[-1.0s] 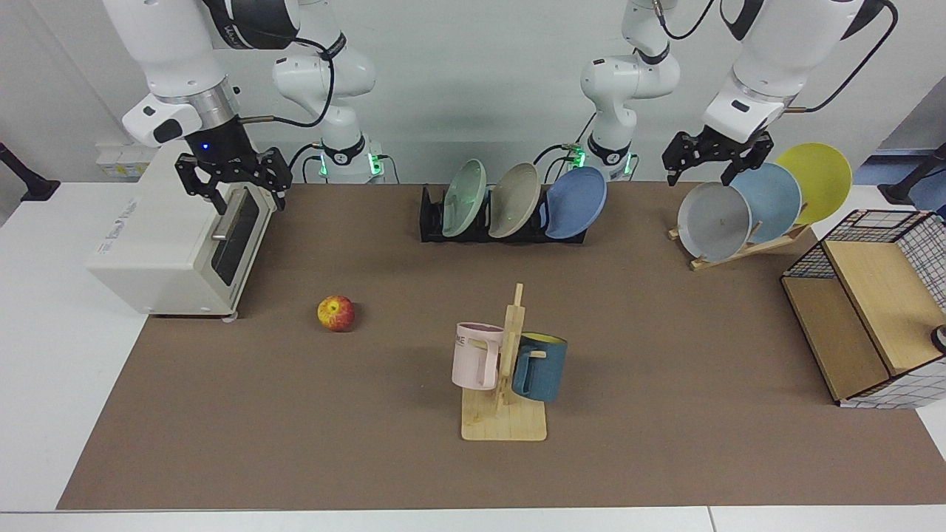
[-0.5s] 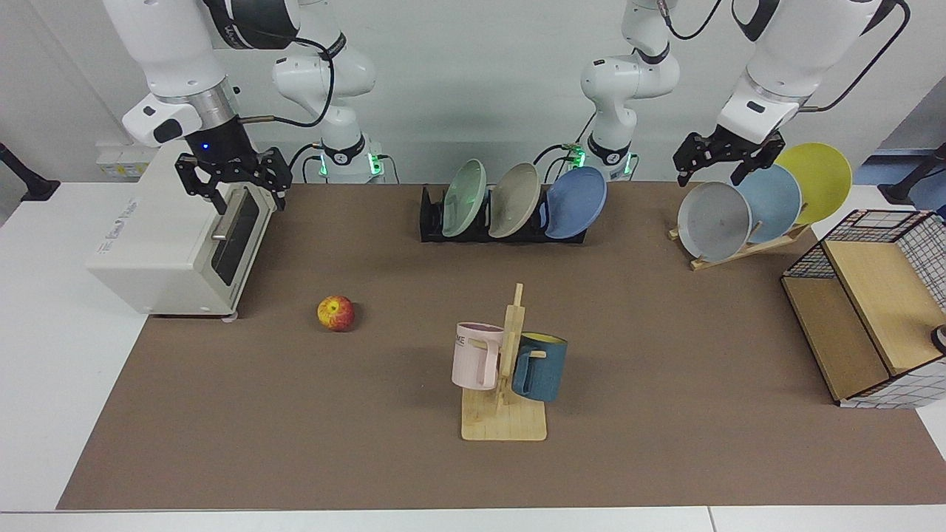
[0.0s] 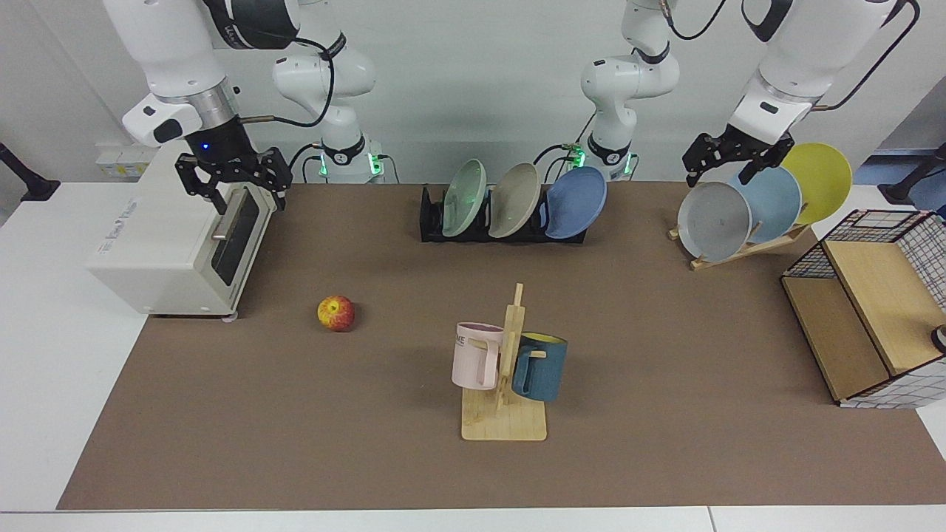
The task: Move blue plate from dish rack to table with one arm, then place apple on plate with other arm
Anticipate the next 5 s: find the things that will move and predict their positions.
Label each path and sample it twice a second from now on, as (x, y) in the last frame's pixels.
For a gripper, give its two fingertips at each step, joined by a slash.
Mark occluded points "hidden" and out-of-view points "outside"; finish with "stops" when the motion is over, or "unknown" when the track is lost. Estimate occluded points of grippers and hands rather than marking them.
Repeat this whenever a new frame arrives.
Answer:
blue plate: (575, 202) (575, 202) (575, 202) (575, 202) (575, 202) (580, 201) (593, 198) (591, 218) (580, 247) (548, 286) (531, 289)
red-yellow apple: (336, 313) (336, 313) (336, 313) (336, 313) (336, 313) (336, 313) (336, 313) (331, 313) (322, 308) (307, 275) (310, 264)
left gripper: (222, 211)/(281, 207) (216, 211)/(275, 207) (234, 230)/(294, 228) (270, 270)/(325, 270) (293, 295)/(343, 295) (302, 303)/(347, 304) (312, 313)/(351, 315) (312, 317)/(350, 320) (303, 310)/(343, 315) (287, 279)/(331, 282) (289, 269)/(334, 271)
right gripper: (690, 186)/(743, 183) (681, 183)/(735, 182) (627, 190)/(674, 190) (594, 203)/(634, 205) (587, 198)/(622, 199) (590, 191)/(616, 194) (605, 180)/(621, 186) (611, 200)/(617, 207) (605, 231)/(607, 237) (573, 272)/(574, 278) (556, 275)/(557, 281)

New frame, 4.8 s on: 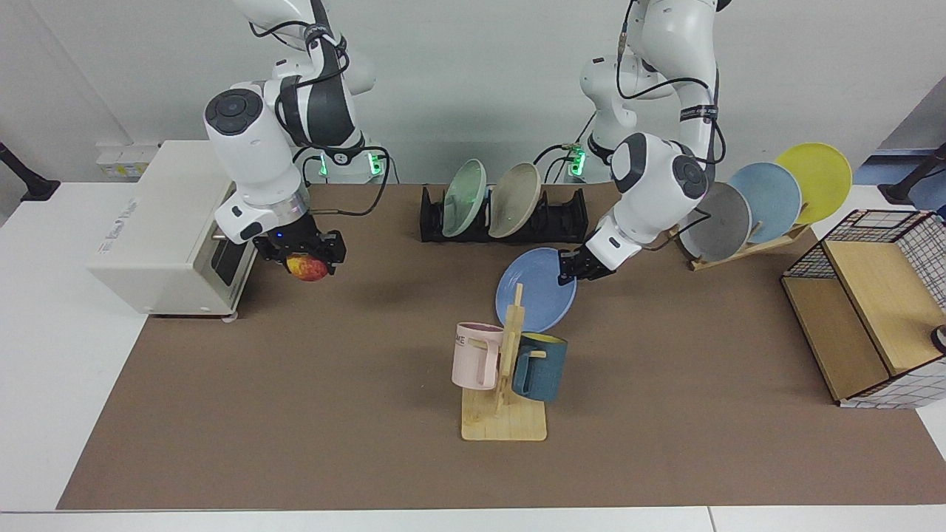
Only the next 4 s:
blue plate: (535, 290) (524, 287) (508, 290) (501, 293) stops
red-yellow apple: (307, 265) (314, 263) (316, 262) (379, 266) (450, 280) (491, 293) (503, 290) stops
left gripper: (287, 269)/(331, 272) (293, 268)/(339, 271) (296, 267)/(341, 270) (360, 271)/(402, 273) (431, 285)/(470, 287) (473, 297)/(510, 299) (485, 295)/(523, 297) (476, 292)/(519, 295) (390, 284)/(438, 290)
right gripper: (560, 276)/(562, 282) (548, 273)/(551, 279) (535, 273)/(551, 279) (590, 232)/(627, 236) (642, 198)/(692, 201) (658, 188)/(714, 192) stops

